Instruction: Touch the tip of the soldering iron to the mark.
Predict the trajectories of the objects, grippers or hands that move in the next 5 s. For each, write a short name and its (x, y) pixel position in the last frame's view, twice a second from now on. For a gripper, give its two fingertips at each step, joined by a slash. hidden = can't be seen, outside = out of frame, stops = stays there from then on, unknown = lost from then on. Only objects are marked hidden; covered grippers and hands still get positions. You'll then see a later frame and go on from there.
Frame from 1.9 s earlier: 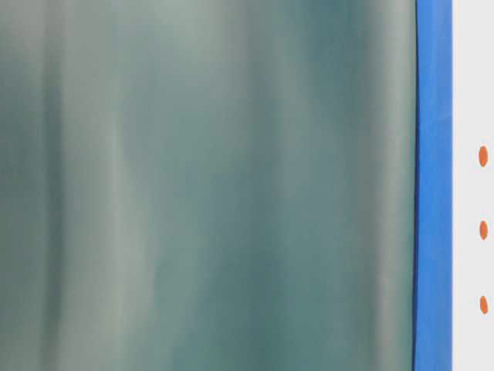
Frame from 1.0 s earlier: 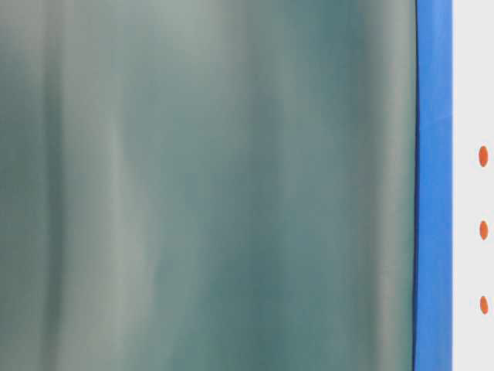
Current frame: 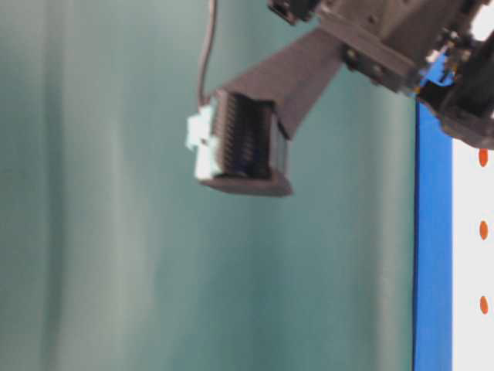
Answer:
red-handled soldering iron: hidden hidden hidden hidden hidden hidden (356, 157) (347, 149) (346, 139) (363, 104) (371, 89)
black robot gripper: outside outside outside outside outside outside (379, 126)/(370, 129) (367, 123)/(360, 125) (362, 115)/(357, 116) (377, 78)/(371, 81) (383, 63)/(377, 66)

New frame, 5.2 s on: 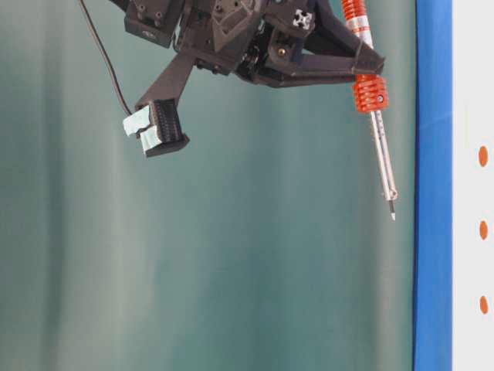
red-handled soldering iron: (370, 91) (368, 96) (402, 133) (436, 165) (458, 174) (464, 176) (464, 176) (463, 177) (457, 178) (383, 175) (340, 148)
black robot gripper: (383, 65)/(377, 68) (382, 69)/(376, 72) (416, 107)/(410, 109) (450, 140)/(444, 142) (473, 150)/(466, 151) (479, 151)/(473, 153) (479, 151)/(473, 153) (478, 152)/(472, 153) (472, 154)/(466, 155) (399, 150)/(393, 152) (355, 124)/(350, 126)

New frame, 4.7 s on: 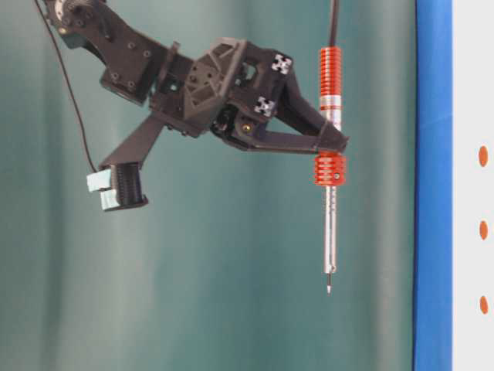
red-handled soldering iron: (330, 168) (347, 134) (387, 123) (426, 112) (459, 106) (465, 108) (465, 107) (465, 107) (465, 107) (430, 113) (389, 97)
black robot gripper: (347, 144)/(341, 146) (362, 109)/(357, 111) (401, 97)/(395, 100) (439, 85)/(433, 89) (473, 78)/(467, 82) (480, 81)/(473, 84) (480, 80)/(473, 83) (480, 80)/(473, 83) (480, 80)/(473, 83) (445, 87)/(439, 90) (404, 71)/(398, 74)

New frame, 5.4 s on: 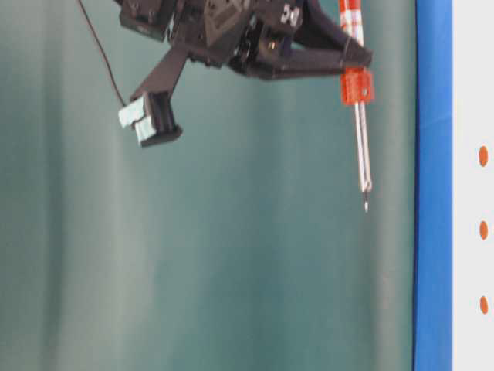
red-handled soldering iron: (357, 85) (358, 43) (412, 31) (447, 29) (458, 29) (458, 29) (442, 34) (397, 42) (352, 50) (319, 48) (300, 35)
black robot gripper: (370, 59)/(365, 62) (373, 15)/(367, 19) (423, 3)/(418, 7) (459, 0)/(453, 4) (471, 0)/(465, 4) (472, 1)/(465, 4) (455, 5)/(449, 9) (412, 14)/(406, 18) (368, 24)/(363, 27) (336, 22)/(330, 26) (317, 12)/(311, 15)

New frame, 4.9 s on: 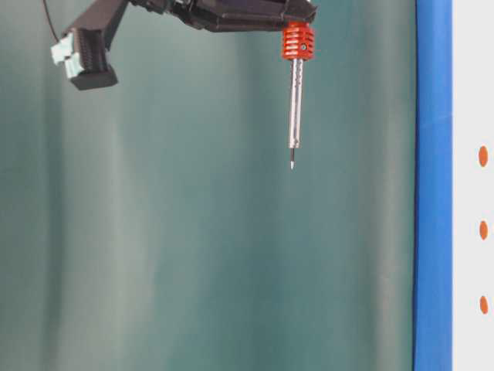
red-handled soldering iron: (298, 41) (309, 6) (359, 0) (403, 63) (426, 151) hidden hidden hidden hidden hidden hidden
black robot gripper: (315, 15)/(310, 18) (330, 0)/(322, 0) (390, 0)/(377, 0) (438, 42)/(421, 45) (465, 100)/(446, 108) outside outside outside outside outside (481, 112)/(434, 132)

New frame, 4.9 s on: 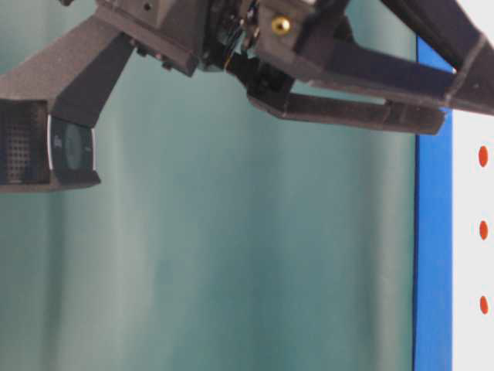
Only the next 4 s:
black robot gripper: (492, 99)/(442, 122) (428, 164)/(400, 170) (352, 165)/(337, 164) (280, 94)/(263, 98) outside outside outside outside outside

